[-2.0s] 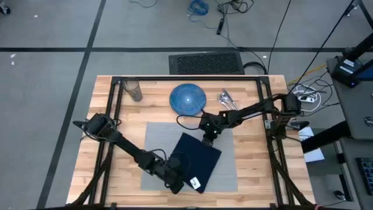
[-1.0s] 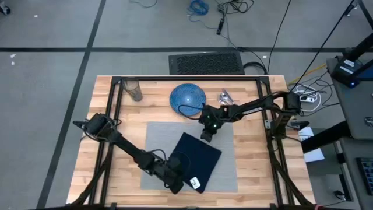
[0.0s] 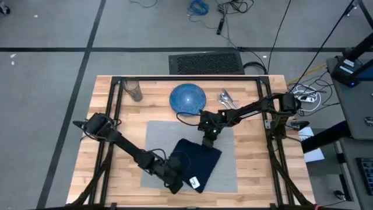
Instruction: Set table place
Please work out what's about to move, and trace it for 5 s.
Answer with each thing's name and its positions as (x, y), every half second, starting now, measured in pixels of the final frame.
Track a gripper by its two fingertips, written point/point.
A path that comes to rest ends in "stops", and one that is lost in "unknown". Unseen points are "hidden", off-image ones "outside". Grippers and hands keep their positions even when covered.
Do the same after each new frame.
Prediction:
gray placemat: (189, 156) (189, 155) (189, 155) (189, 155) (189, 155) (192, 158) (194, 160) (195, 160) (196, 160) (195, 162) (194, 163)
left gripper: (184, 177)/(181, 181) (184, 170)/(181, 175) (185, 163)/(181, 169) (184, 155)/(180, 162) (186, 152)/(183, 159) (188, 156)/(185, 160) stops
right gripper: (204, 145)/(207, 146) (204, 144)/(207, 146) (204, 140)/(208, 143) (205, 142)/(210, 146) (207, 153)/(212, 157) (207, 154)/(211, 157) (206, 154)/(209, 156) (205, 152)/(208, 155) (204, 151)/(207, 153) (203, 151)/(206, 153) (205, 146)/(209, 149)

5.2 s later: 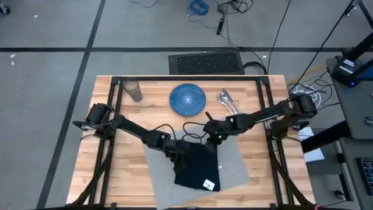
dark blue cloth napkin: (198, 166) (198, 166) (198, 166) (198, 166) (198, 166) (198, 166) (198, 166) (198, 166) (199, 166) (198, 163) (191, 147)
left gripper: (188, 157)/(185, 163) (196, 143)/(192, 151) (203, 143)/(199, 150) (211, 142)/(205, 148) (216, 142)/(209, 147) (215, 146)/(207, 149) (215, 149)/(206, 151) (213, 151)/(206, 152) (212, 151)/(208, 151) (209, 145)/(207, 147) (202, 133)/(200, 134)
right gripper: (206, 142)/(211, 146) (220, 142)/(224, 148) (226, 142)/(230, 148) (231, 142)/(235, 148) (235, 142)/(239, 148) (236, 142)/(239, 148) (236, 142)/(239, 149) (236, 142)/(240, 149) (236, 142)/(240, 149) (235, 142)/(239, 149) (232, 139)/(235, 145)

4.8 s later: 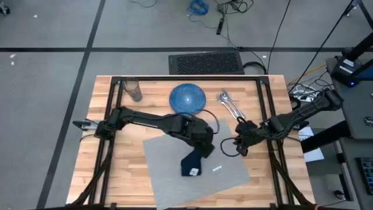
dark blue cloth napkin: (194, 156) (185, 134) (199, 127) (177, 126) (161, 125) (159, 132) (161, 146) (157, 159) (147, 173) (146, 161) (145, 145)
left gripper: (205, 141)/(203, 143) (197, 120)/(195, 121) (205, 110)/(203, 113) (184, 112)/(183, 114) (161, 115)/(160, 117) (152, 122)/(150, 124) (153, 136)/(151, 138) (151, 150)/(149, 153) (147, 165)/(145, 167) (150, 147)/(148, 149) (149, 127)/(147, 130)
right gripper: (234, 142)/(238, 148) (228, 134)/(232, 141) (226, 128)/(229, 134) (224, 126)/(227, 132) stops

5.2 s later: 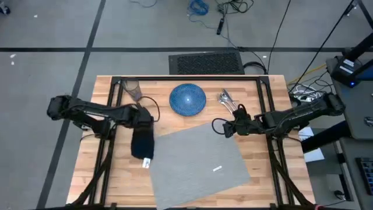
dark blue cloth napkin: (143, 139) (136, 134) (133, 128) (133, 128) (133, 128) (134, 128) (134, 129) (133, 132) (132, 134) stops
left gripper: (146, 121)/(144, 123) (139, 118)/(138, 120) (139, 116)/(137, 118) (139, 116)/(137, 118) (141, 115)/(138, 119) (143, 116)/(140, 121) (144, 120)/(141, 125) (142, 124)/(139, 129) (139, 129)/(136, 133) stops

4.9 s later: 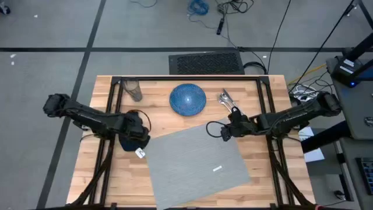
dark blue cloth napkin: (132, 135) (133, 143) (133, 144) (133, 145) (135, 144) (141, 139) (148, 134) (155, 130) (161, 129) (167, 128) (171, 128)
left gripper: (140, 129)/(137, 132) (143, 136)/(140, 140) (142, 137)/(139, 141) (141, 138)/(138, 142) (141, 138)/(138, 142) (143, 137)/(141, 141) (146, 136)/(144, 139) (149, 134)/(147, 138) (154, 133)/(152, 136) (161, 132)/(160, 135) (165, 130)/(164, 134)

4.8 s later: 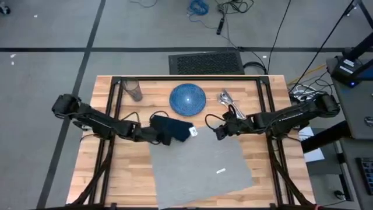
dark blue cloth napkin: (171, 128) (171, 128) (171, 129) (176, 131) (177, 129) (177, 129) (179, 127) (181, 124) (179, 124) stops
left gripper: (166, 131)/(165, 135) (164, 128)/(163, 132) (164, 131)/(162, 135) (167, 132)/(166, 135) (169, 128)/(168, 131) (169, 128)/(168, 130) (170, 127)/(169, 130) (169, 127)/(168, 130) (167, 127)/(166, 130) (166, 124)/(165, 127) (167, 122)/(166, 125)
right gripper: (214, 128)/(217, 135) (214, 128)/(217, 135) (208, 131)/(213, 136) (195, 133)/(199, 139) (189, 133)/(192, 139) (185, 133)/(188, 139) (184, 132)/(187, 137) (189, 129)/(191, 132) (190, 128)/(192, 132) (189, 125)/(191, 128) (190, 122)/(192, 126)

